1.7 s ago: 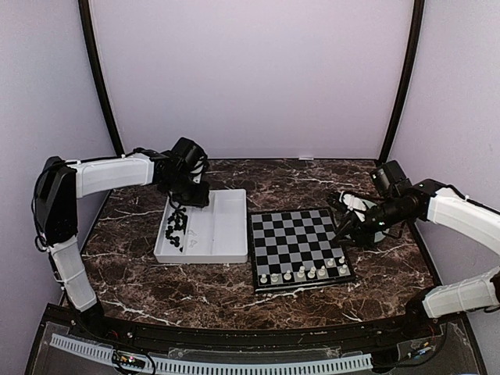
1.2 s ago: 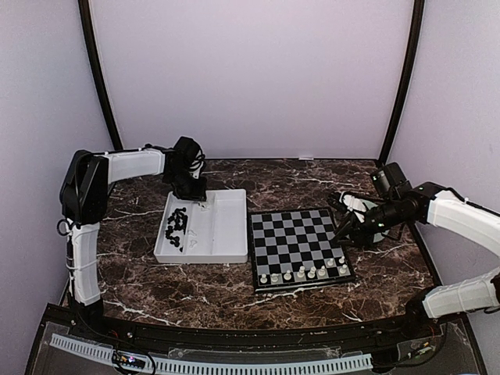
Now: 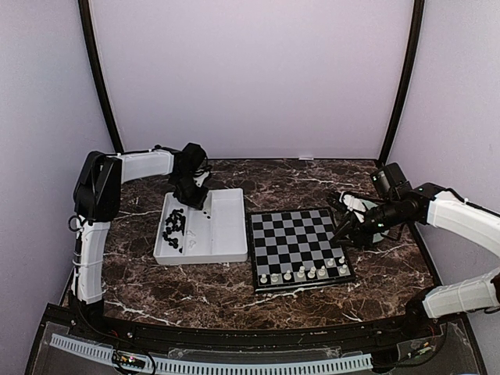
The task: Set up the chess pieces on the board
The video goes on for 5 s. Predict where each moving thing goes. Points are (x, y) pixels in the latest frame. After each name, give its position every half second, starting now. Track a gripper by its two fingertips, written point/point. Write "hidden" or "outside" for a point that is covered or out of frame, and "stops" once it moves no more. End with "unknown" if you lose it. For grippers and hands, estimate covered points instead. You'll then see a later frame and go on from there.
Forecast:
white chess knight: hidden (197, 187) (216, 194) (234, 196) (237, 192) (247, 198) (290, 219) (331, 257) (335, 268) stops
robot's left gripper: (196, 207)/(201, 208) (190, 199)/(195, 200) (214, 198)/(218, 201) (228, 199)/(232, 203) (233, 196)/(237, 200) (232, 195)/(239, 203) (200, 195)/(217, 208) (202, 181)/(221, 190) stops
robot's right gripper: (332, 241)/(335, 233) (327, 233)/(330, 225) (272, 192)/(274, 190) (244, 192)/(246, 197) (238, 191)/(239, 195) (242, 196)/(242, 197) (290, 212)/(290, 211) (335, 256)/(335, 254) (338, 271)/(338, 267) stops

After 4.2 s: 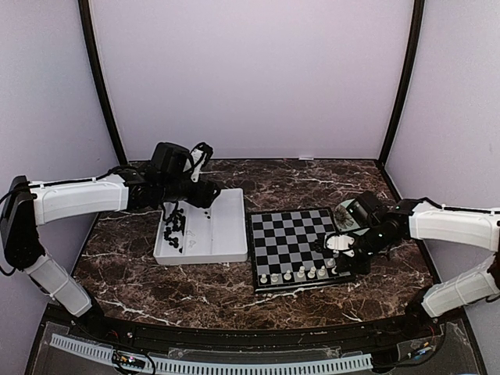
robot's left gripper: (200, 183)/(219, 191) (201, 183)/(220, 191) (200, 184)/(220, 192) (189, 204)/(204, 207) (194, 206)/(204, 207) (201, 211)/(210, 211) (202, 214)/(208, 214) (199, 214)/(203, 215) (191, 211)/(195, 212) (195, 207)/(198, 209) (202, 210)/(204, 212)
robot's right gripper: (337, 271)/(337, 267) (336, 272)/(336, 267) (335, 270)/(336, 261) (323, 249)/(324, 239) (324, 242)/(326, 233) (324, 240)/(326, 231) (323, 240)/(326, 232) (321, 242)/(324, 233) (299, 224)/(302, 218) (234, 207)/(237, 208) (215, 195)/(216, 202)

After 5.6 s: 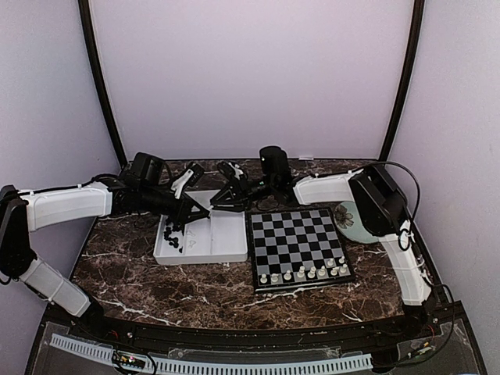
white chess pawn: (210, 208) (210, 209) (218, 209) (250, 206) (294, 233) (319, 254) (320, 259) stops
robot's left gripper: (205, 212)/(208, 214) (206, 212)/(208, 214) (205, 211)/(209, 215) (193, 200)/(200, 207) (184, 203)/(192, 209) (183, 203)/(192, 208) (184, 203)/(192, 209) (184, 204)/(192, 210) (184, 205)/(192, 210) (184, 207)/(192, 212) (192, 201)/(200, 202)
robot's right gripper: (212, 204)/(213, 209) (211, 208)/(212, 211) (211, 210)/(212, 211) (235, 205)/(235, 205) (300, 238)/(301, 236) (324, 254)/(325, 251) (322, 258)/(322, 256) (321, 262)/(322, 260) (322, 264)/(322, 259) (316, 247)/(317, 241) (318, 231)/(321, 226)

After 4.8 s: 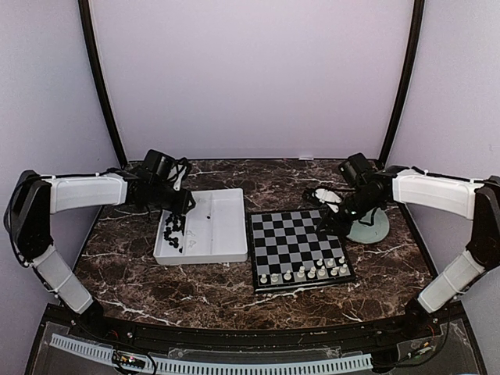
white chess pawn: (209, 216) (209, 216) (209, 216) hidden hidden (215, 191) (236, 196) (242, 198) (243, 198) (243, 199) (253, 204)
robot's left gripper: (186, 203)/(194, 205) (198, 211)/(207, 213) (202, 215)/(210, 216) (205, 215)/(211, 215) (199, 216)/(203, 217) (212, 195)/(214, 197) (231, 199)/(233, 202) (237, 201)/(239, 203) (238, 200)/(240, 203) (239, 200)/(241, 203) (218, 191)/(229, 205)
robot's right gripper: (317, 233)/(319, 227) (318, 230)/(321, 224) (317, 229)/(320, 224) (317, 230)/(320, 224) (313, 226)/(316, 221) (273, 192)/(275, 190) (247, 195)/(247, 198) (243, 195)/(243, 199) (244, 198)/(243, 200) (243, 198)/(243, 200) (256, 200)/(257, 199)

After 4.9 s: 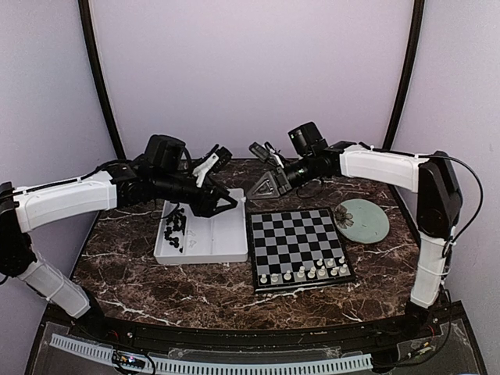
white chess pawn: (245, 199) (289, 226) (300, 252) (305, 258) (307, 261) (309, 264) stops
robot's left gripper: (228, 194)/(236, 204) (180, 180)/(197, 189) (182, 186)/(197, 194) (183, 186)/(198, 195) (183, 186)/(198, 195) (184, 187)/(199, 195) (184, 187)/(199, 196) (184, 199)/(196, 203) (196, 214)/(206, 217) (190, 221)/(198, 227) (190, 231)/(200, 237)
robot's right gripper: (249, 197)/(249, 197) (292, 225)/(292, 223) (301, 250)/(301, 248) (307, 257)/(307, 254) (308, 260)/(309, 257) (310, 264)/(310, 261) (310, 267)/(311, 261) (304, 252)/(305, 246) (303, 244)/(304, 238) stops

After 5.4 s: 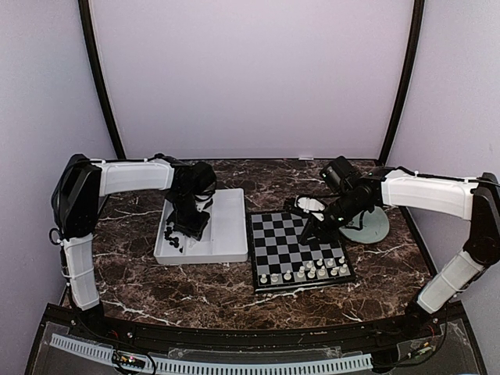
white chess pawn: (192, 243) (192, 244) (192, 245) hidden (222, 162) (229, 155) (232, 153) (239, 157) (242, 160) (248, 161) (260, 165)
robot's left gripper: (190, 236)/(199, 239) (190, 242)/(198, 245) (192, 242)/(197, 244) (203, 202)/(207, 202) (226, 158)/(229, 157) (226, 147)/(227, 144) (232, 148)/(232, 145) (238, 154)/(238, 152) (240, 156)/(240, 153) (243, 157)/(243, 154) (238, 172)/(245, 162)
robot's right gripper: (302, 243)/(303, 237) (301, 243)/(302, 237) (301, 243)/(302, 237) (293, 217)/(295, 211) (265, 170)/(265, 173) (251, 161)/(247, 169) (247, 158)/(243, 167) (246, 158)/(243, 165) (245, 160)/(243, 164) (246, 161)/(244, 165) (257, 169)/(257, 170)

